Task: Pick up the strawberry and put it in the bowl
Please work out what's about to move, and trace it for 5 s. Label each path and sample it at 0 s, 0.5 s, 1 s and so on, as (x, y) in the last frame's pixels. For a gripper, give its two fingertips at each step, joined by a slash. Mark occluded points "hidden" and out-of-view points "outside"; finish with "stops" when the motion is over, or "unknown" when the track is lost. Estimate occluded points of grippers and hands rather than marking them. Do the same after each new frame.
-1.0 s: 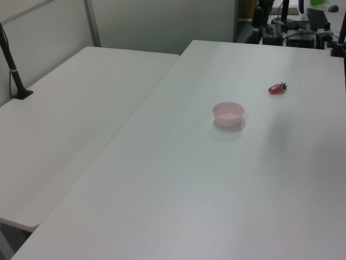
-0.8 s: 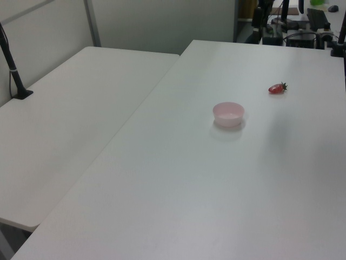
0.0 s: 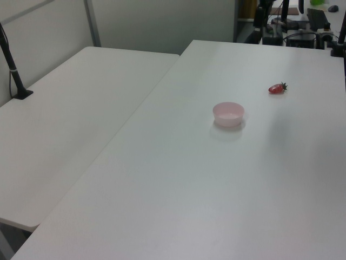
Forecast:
red strawberry: (277, 89) (277, 89) (277, 89) (277, 89) (277, 89) (276, 88) (274, 86) (260, 68) (239, 83) (228, 113) (232, 117)
gripper: (263, 26)/(257, 37) (274, 28)/(275, 38) (273, 50)/(275, 60) (275, 71)/(279, 79) (278, 84)/(283, 93) (277, 87)/(281, 93) (275, 86)/(278, 91) (260, 68)/(263, 73) (240, 84)/(243, 89) (226, 106)/(229, 114) (226, 86)/(227, 99)

